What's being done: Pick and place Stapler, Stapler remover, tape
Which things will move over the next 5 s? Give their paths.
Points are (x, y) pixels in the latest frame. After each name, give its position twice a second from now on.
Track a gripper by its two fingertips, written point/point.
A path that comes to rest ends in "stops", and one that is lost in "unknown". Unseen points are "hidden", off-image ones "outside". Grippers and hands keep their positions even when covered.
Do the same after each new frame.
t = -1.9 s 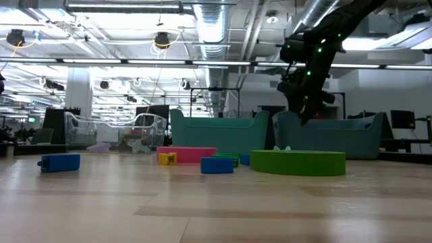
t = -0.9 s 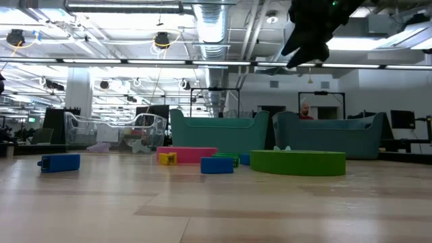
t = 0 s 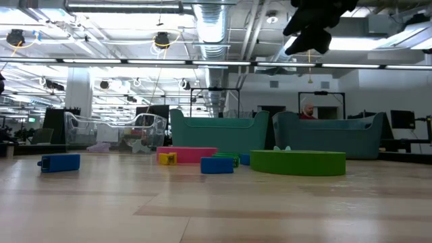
green tape roll: (298, 163) (298, 163) (298, 163) (298, 163) (298, 163) (298, 163) (298, 163) (298, 163) (298, 163) (302, 162) (294, 142)
robot's right gripper: (284, 35)/(285, 53) (292, 28)/(289, 49) (288, 70)/(285, 87) (288, 95)/(285, 109) (288, 99)/(286, 112) (284, 126)/(280, 131) (285, 152)/(280, 152) (285, 157)/(278, 156) (290, 168)/(284, 166) (289, 166)/(286, 165) (278, 153)/(276, 153)

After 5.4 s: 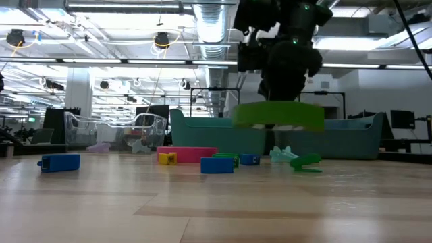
green tape roll: (278, 116) (287, 95) (286, 69) (306, 77) (319, 86) (329, 100) (330, 102) (331, 104) (333, 108) (340, 128) (345, 134)
robot's right gripper: (266, 128)/(265, 129) (280, 111)/(278, 111) (283, 75)/(284, 76) (312, 81)/(314, 80) (324, 86)/(328, 84) (334, 96)/(338, 93) (336, 100)/(340, 97) (336, 100)/(341, 97) (336, 100)/(341, 96) (333, 102)/(344, 94) (330, 104)/(342, 97)

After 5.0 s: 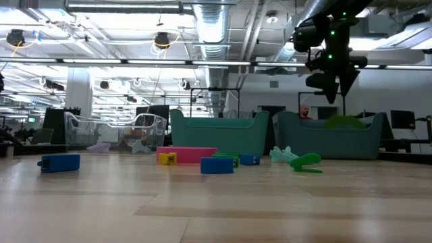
robot's left gripper: outside outside outside outside outside outside (197, 45)/(207, 27) (175, 91)/(190, 80) (151, 128)/(167, 127) (151, 139)/(171, 139) (157, 139)/(178, 138)
robot's right gripper: (330, 104)/(342, 97) (328, 106)/(340, 100) (305, 94)/(315, 93) (291, 67)/(295, 71) (287, 38)/(288, 45) stops

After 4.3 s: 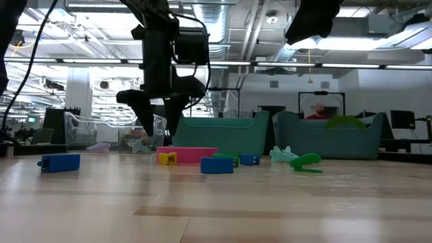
pink tape roll: (187, 155) (187, 155) (187, 155) (187, 155) (179, 155) (169, 155) (175, 155) (174, 155) (193, 107) (215, 26) (217, 0)
robot's left gripper: (151, 136)/(171, 136) (156, 139)/(177, 138) (158, 139)/(179, 138) (161, 136)/(181, 137) (140, 151)/(161, 153) (142, 155)/(163, 156) (148, 155)/(158, 155) (150, 154)/(157, 155) (173, 116)/(180, 114) (203, 49)/(207, 44) (213, 11)/(216, 4)
robot's right gripper: (286, 39)/(287, 44) (285, 38)/(286, 43) (284, 37)/(286, 43) (284, 37)/(286, 43) (285, 36)/(286, 43) (285, 36)/(286, 43) (284, 37)/(286, 43) (284, 37)/(286, 43) (283, 36)/(285, 42) (264, 10)/(266, 18) outside

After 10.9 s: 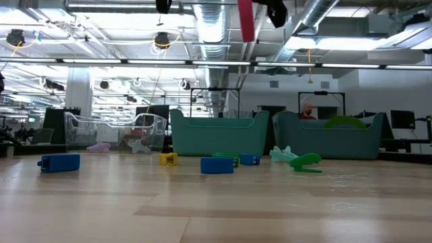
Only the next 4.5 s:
pink tape roll: (246, 14) (269, 45) (290, 66) (300, 83) (305, 100) (306, 118) (302, 134) stops
robot's right gripper: outside (259, 28)/(260, 33) (276, 60)/(278, 63) (293, 80)/(296, 82) (293, 109)/(296, 109) (293, 114)/(297, 114) (291, 115)/(302, 116) (291, 97)/(302, 100) (291, 71)/(300, 81) (288, 99)/(299, 106)

